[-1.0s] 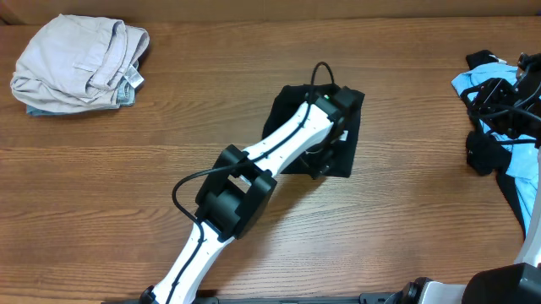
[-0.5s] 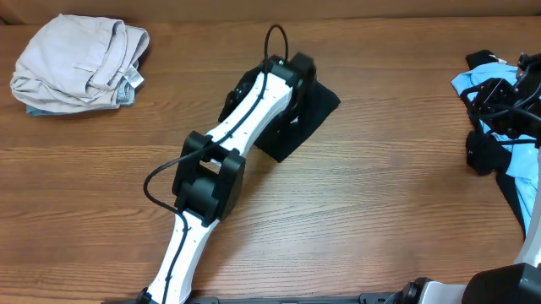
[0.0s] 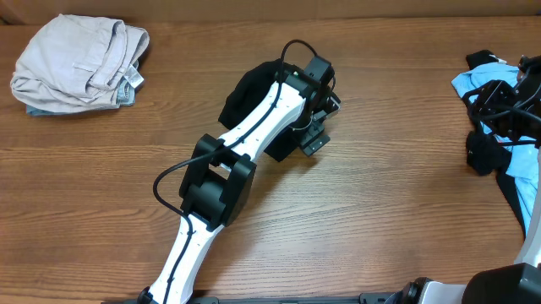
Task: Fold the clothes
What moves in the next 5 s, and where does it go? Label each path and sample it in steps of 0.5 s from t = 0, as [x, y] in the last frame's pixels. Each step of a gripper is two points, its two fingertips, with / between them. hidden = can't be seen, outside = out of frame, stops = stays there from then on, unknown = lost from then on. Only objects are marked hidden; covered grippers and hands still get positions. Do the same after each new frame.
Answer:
black folded garment: [276, 107] [275, 106] [252, 73] [108, 24] [5, 17] [57, 53] [70, 59] stops
robot's left gripper: [291, 122]/[314, 149] [288, 129]/[290, 131] [252, 75]/[252, 75] [111, 18]/[111, 18] outside [76, 57]/[93, 56] [129, 55]/[169, 59] [116, 22]/[162, 24] stops
robot's right gripper: [465, 97]/[477, 107] [465, 98]/[478, 107] [465, 98]/[478, 108] [464, 100]/[477, 110] [462, 107]/[476, 117] [457, 106]/[472, 116] [458, 98]/[479, 112] [467, 67]/[515, 85] [465, 78]/[515, 100] [476, 53]/[528, 74] [403, 129]/[448, 129]

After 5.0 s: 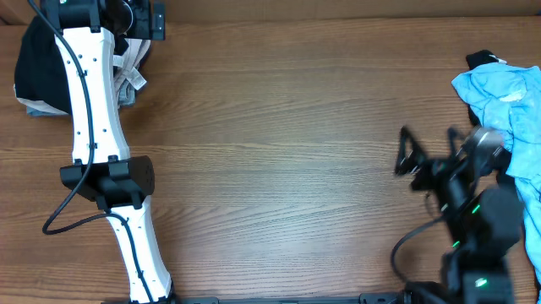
robot's left gripper: [116, 22]/[162, 25] [116, 22]/[162, 25] [116, 22]/[162, 25] [116, 22]/[162, 25] [99, 40]/[154, 44] [85, 131]/[150, 137] [144, 154]/[197, 170] [160, 171]/[206, 185] stops
robot's right gripper: [403, 129]/[448, 129] [377, 170]/[416, 166] [371, 177]/[409, 170] stops

